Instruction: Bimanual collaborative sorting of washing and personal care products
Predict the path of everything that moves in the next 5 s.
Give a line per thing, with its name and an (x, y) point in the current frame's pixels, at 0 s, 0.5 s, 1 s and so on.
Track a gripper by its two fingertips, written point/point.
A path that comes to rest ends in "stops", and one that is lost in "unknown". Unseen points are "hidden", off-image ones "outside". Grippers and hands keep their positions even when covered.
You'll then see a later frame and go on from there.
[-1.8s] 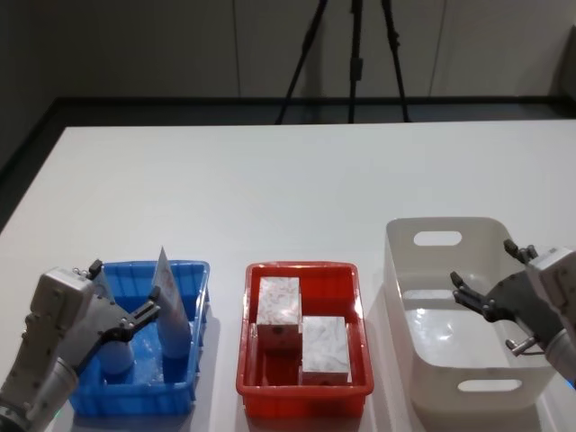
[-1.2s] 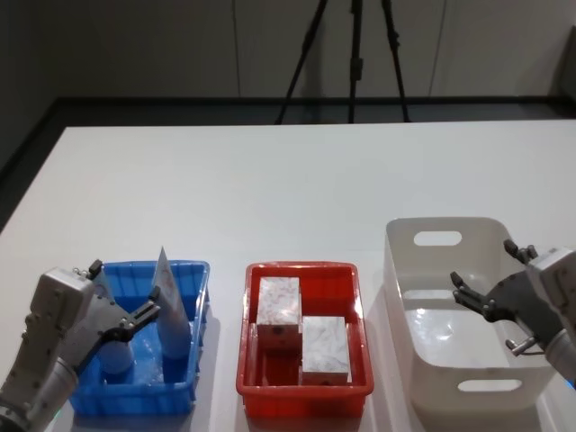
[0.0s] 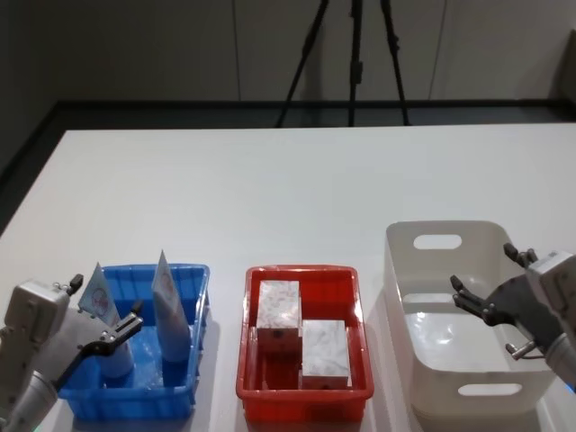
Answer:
left gripper: (79, 277)/(139, 303) (71, 286)/(130, 306) (63, 295)/(122, 310) (59, 300)/(118, 310) (63, 297)/(121, 305) (70, 293)/(127, 302) (74, 289)/(131, 297) (74, 289)/(130, 298) (75, 290)/(129, 298) (83, 292)/(123, 297) (97, 291)/(107, 293)

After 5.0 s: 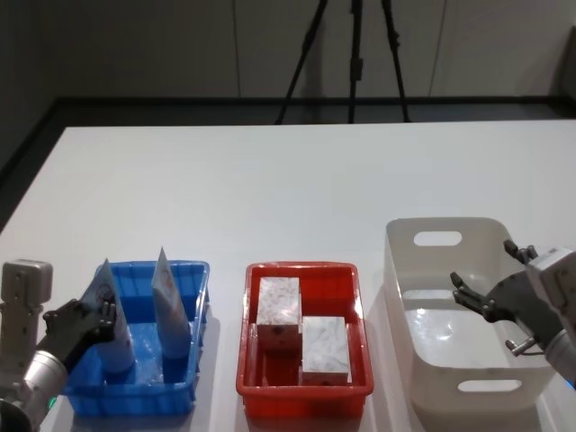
light blue and white tube: (110, 320) (109, 320) (101, 310) (93, 299) (85, 289) (70, 283) (50, 287) (79, 297) (120, 303) (160, 311) (194, 320)
left gripper: (97, 291)/(107, 293) (97, 292)/(107, 294) (89, 283)/(99, 286) (81, 274)/(91, 277) (73, 266)/(83, 268) (58, 262)/(68, 266) (38, 266)/(48, 271) (70, 275)/(80, 282) (112, 281)/(121, 287) (154, 289)/(162, 297) (189, 298)/(197, 306)

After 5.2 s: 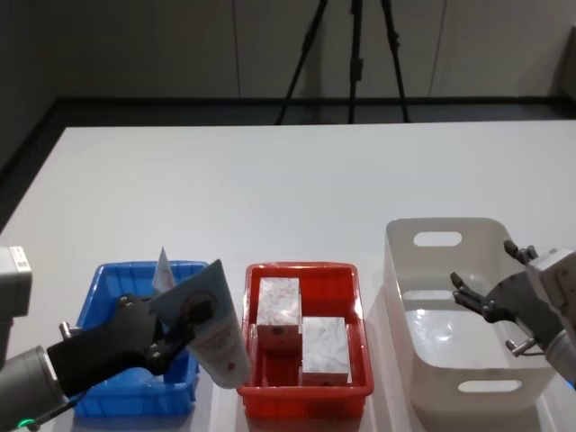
light blue and white tube: (207, 324) (231, 337) (254, 349) (276, 350) (281, 349) stops
left gripper: (202, 301)/(210, 310) (226, 313)/(234, 322) (250, 323)/(257, 334) (272, 324)/(279, 335) (277, 322)/(284, 333) stops
right gripper: (454, 275)/(508, 243) (454, 275)/(508, 243) (454, 275)/(508, 243) (454, 275)/(508, 243) (454, 275)/(508, 243) (452, 276)/(505, 244) (450, 278)/(503, 245) (436, 285)/(486, 249) (411, 299)/(456, 257) (397, 317)/(436, 268) (386, 336)/(418, 281)

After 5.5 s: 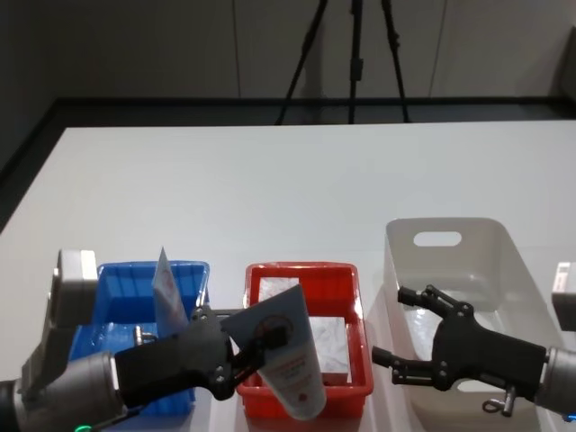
right gripper: (374, 355)/(400, 293) (356, 381)/(374, 311) (344, 391)/(357, 320) (322, 398)/(337, 327) (305, 399)/(318, 328) (291, 401)/(302, 328) (279, 401)/(289, 328) (278, 402)/(289, 328) (277, 395)/(286, 334) (278, 386)/(284, 347) (278, 385)/(284, 347)

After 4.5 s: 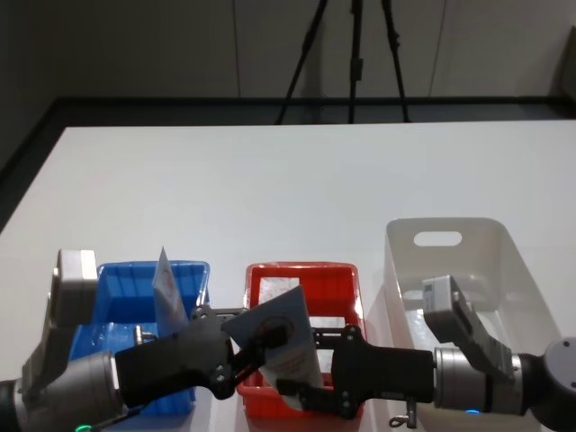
light blue and white tube: (282, 346) (282, 346) (282, 346) (282, 345) (282, 345) (286, 344) (306, 335) (336, 313) (362, 288) (388, 263) (411, 242)
left gripper: (278, 322)/(285, 333) (278, 322)/(285, 333) (278, 319)/(287, 336) (275, 309)/(292, 346) (270, 299)/(296, 357) stops
right gripper: (278, 386)/(284, 347) (278, 385)/(284, 347) (278, 385)/(284, 347) (278, 385)/(284, 347) (278, 385)/(284, 347) (282, 384)/(288, 346) (302, 374)/(309, 338) (328, 351)/(338, 316) (352, 323)/(365, 292) (375, 295)/(391, 268) (397, 272)/(415, 248)

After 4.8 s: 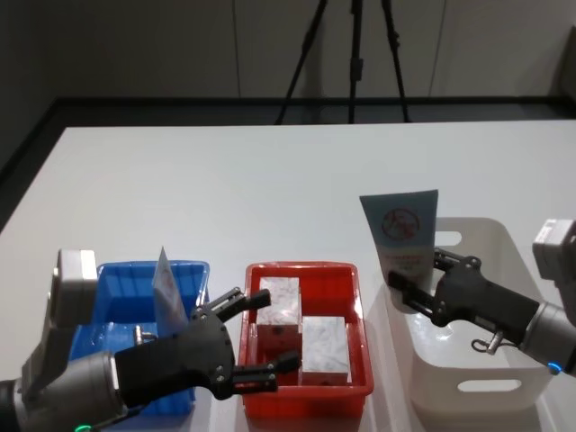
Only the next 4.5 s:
light blue and white tube: (403, 247) (423, 234) (440, 223) (442, 224) (440, 229) (444, 232) (450, 234) (455, 233) (459, 234) (458, 237)
right gripper: (390, 278)/(407, 253) (409, 262)/(427, 240) (426, 249)/(446, 230) (429, 249)/(448, 233) (428, 253)/(447, 237) (433, 256)/(452, 240) (439, 257)/(460, 242) (445, 257)/(464, 243) (448, 258)/(470, 245) (448, 261)/(469, 248)

